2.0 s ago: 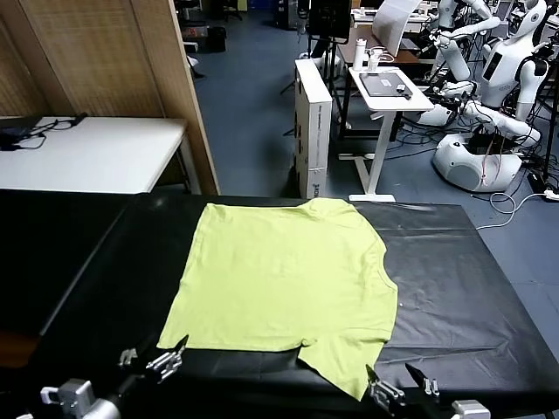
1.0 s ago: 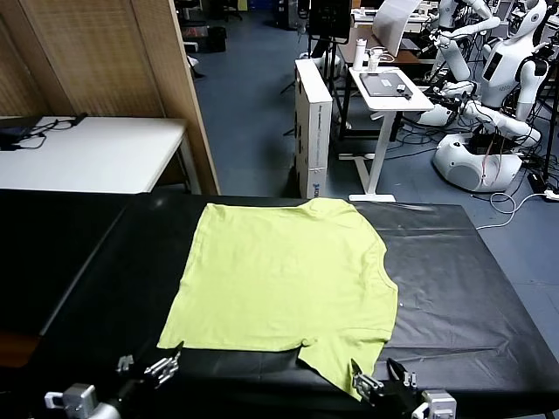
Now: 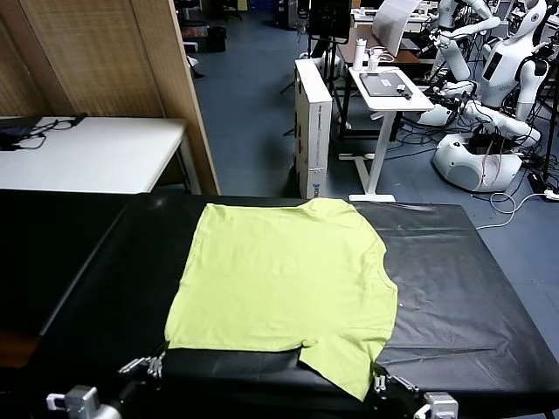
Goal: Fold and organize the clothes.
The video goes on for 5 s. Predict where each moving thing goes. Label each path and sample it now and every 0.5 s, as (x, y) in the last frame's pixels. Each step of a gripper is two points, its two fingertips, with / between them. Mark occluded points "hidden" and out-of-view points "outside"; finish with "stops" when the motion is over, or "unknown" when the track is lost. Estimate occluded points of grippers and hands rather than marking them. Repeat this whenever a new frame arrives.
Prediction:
lime green T-shirt: (287, 283) (291, 299) (288, 307) (286, 281) (286, 276) (286, 271) stops
robot's left gripper: (167, 342)/(171, 342) (157, 349)/(161, 349) (146, 351)/(149, 351) (154, 323)/(158, 322) (165, 297)/(168, 297) (169, 285)/(172, 285) (166, 274)/(169, 274) (156, 277)/(179, 278) (157, 300)/(191, 304) (158, 310)/(192, 312) (169, 305)/(188, 306)
robot's right gripper: (376, 360)/(373, 360) (389, 388)/(385, 388) (390, 362)/(386, 362) (391, 313)/(387, 313) (389, 301)/(386, 301) (385, 283)/(382, 283) (381, 282)/(378, 282) (399, 292)/(365, 296) (407, 314)/(372, 322) (405, 318)/(371, 327) (392, 324)/(381, 327)

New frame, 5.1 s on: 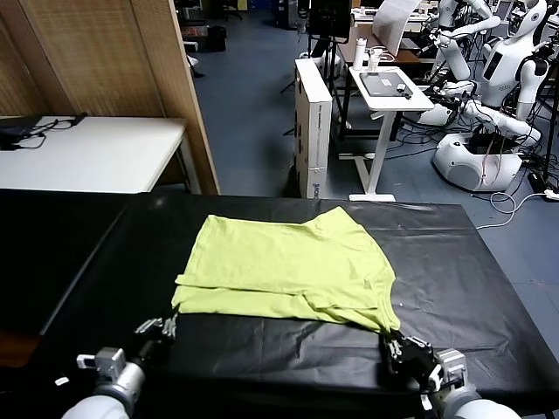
lime green T-shirt: (286, 271) (284, 286) (278, 297) (274, 301) stops
robot's left gripper: (173, 304)/(183, 305) (163, 312)/(166, 312) (145, 328)/(149, 329) (129, 339)/(150, 340) (100, 332)/(141, 328) (133, 272)/(167, 267) (166, 243)/(196, 241) (169, 228)/(197, 228) (171, 230)/(199, 230) (179, 232)/(206, 233) (193, 234)/(199, 234)
robot's right gripper: (389, 325)/(385, 327) (399, 345)/(396, 346) (399, 354)/(396, 355) (409, 355)/(378, 367) (407, 316)/(371, 325) (394, 257)/(361, 264) (367, 240)/(338, 245) (364, 240)/(336, 244) (358, 234)/(331, 239) (357, 237)/(332, 241) (345, 241)/(342, 242)

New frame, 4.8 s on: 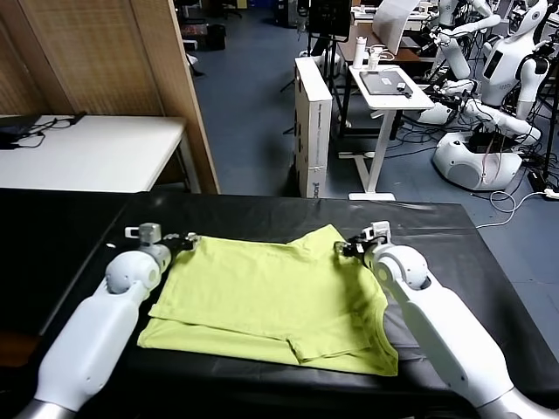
lime green T-shirt: (273, 302) (273, 302) (272, 303) (271, 308) (269, 316) (267, 323) stops
robot's left gripper: (188, 233)/(203, 234) (193, 231)/(197, 231) (181, 230)/(185, 230) (169, 258)/(173, 259) (166, 288)/(171, 289) (155, 305)/(160, 306) (130, 307)/(166, 311) (130, 283)/(165, 284) (143, 282)/(176, 282) (153, 280)/(184, 279) (165, 276)/(170, 276)
robot's right gripper: (350, 241)/(339, 242) (346, 241)/(343, 241) (353, 234)/(350, 234) (362, 276)/(359, 277) (358, 316)/(355, 318) (356, 332)/(353, 333) (375, 317)/(342, 332) (394, 284)/(361, 290) (392, 287)/(361, 291) (388, 290)/(362, 293) (375, 284)/(372, 285)

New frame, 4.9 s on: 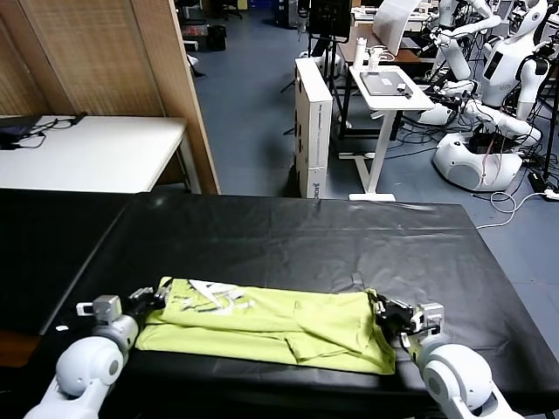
lime green T-shirt: (266, 326) (266, 314) (266, 314) (266, 314) (266, 314) (266, 314) (267, 314) (268, 315) (268, 315) (244, 311) (215, 307)
robot's left gripper: (165, 278)/(172, 278) (163, 268)/(172, 268) (133, 277)/(164, 274) (140, 294)/(168, 291) (138, 303)/(166, 298) (151, 311)/(178, 305) (161, 313)/(186, 306) (161, 314)/(186, 308) (171, 313)/(176, 312) (143, 292)/(148, 292) (142, 283)/(147, 283)
robot's right gripper: (375, 287)/(372, 287) (378, 274)/(365, 275) (401, 261)/(368, 268) (404, 281)/(368, 289) (402, 285)/(365, 295) (400, 285)/(362, 295) (397, 286)/(359, 296) (394, 286)/(356, 297) (390, 287)/(352, 297) (390, 285)/(353, 294) (394, 289)/(357, 297)

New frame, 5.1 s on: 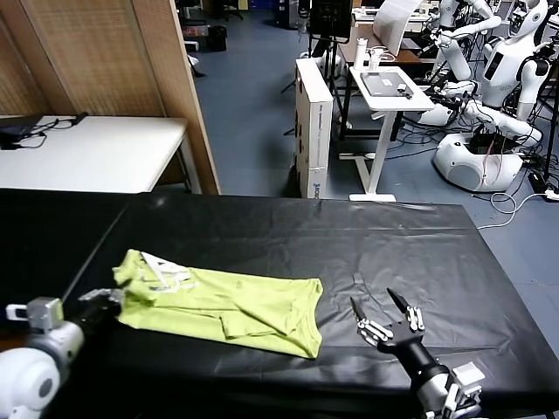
lime green T-shirt: (218, 307) (250, 308) (263, 310) (264, 312) (264, 313) stops
robot's left gripper: (166, 286)/(170, 286) (253, 292)/(258, 292) (286, 298)/(290, 298) (294, 303)/(299, 303) (290, 307)/(310, 305) (262, 284)/(293, 281) (213, 289)/(245, 284) (212, 292)/(244, 287) (213, 293)/(244, 288) (210, 290)/(242, 286) (207, 282)/(239, 280)
robot's right gripper: (398, 289)/(360, 297) (403, 303)/(366, 309) (401, 306)/(365, 313) (399, 307)/(363, 313) (395, 308)/(359, 315) (362, 308)/(328, 323) (313, 319)/(288, 354) (307, 330)/(289, 358) (302, 342)/(300, 345) (319, 343)/(314, 349) (359, 316)/(328, 341)

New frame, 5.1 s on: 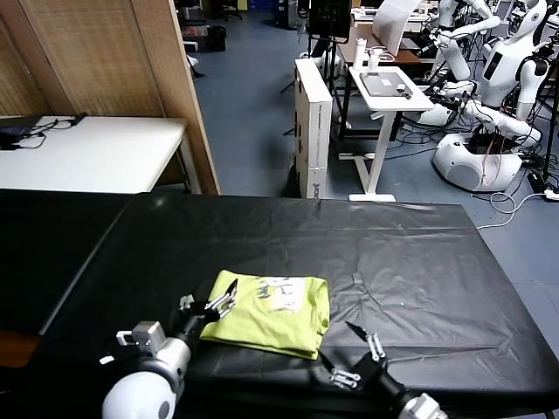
lime green T-shirt: (268, 314) (268, 314) (268, 314) (270, 314) (257, 314) (153, 281) (167, 290) (212, 303) (220, 306) (241, 307) (273, 304)
robot's left gripper: (207, 280)/(239, 279) (201, 290)/(230, 286) (207, 294)/(234, 289) (218, 293)/(228, 291) (186, 285)/(191, 285) (115, 231)/(122, 232) (246, 303)/(251, 304) (264, 292)/(296, 303) (213, 255)/(251, 267) (202, 256)/(241, 266) (191, 256)/(231, 265)
robot's right gripper: (365, 313)/(333, 335) (376, 305)/(342, 326) (376, 305)/(341, 326) (374, 304)/(340, 325) (375, 305)/(341, 325) (374, 309)/(341, 328) (377, 310)/(342, 329) (353, 321)/(321, 335) (304, 324)/(275, 324) (275, 329)/(263, 328) (314, 312)/(311, 312)

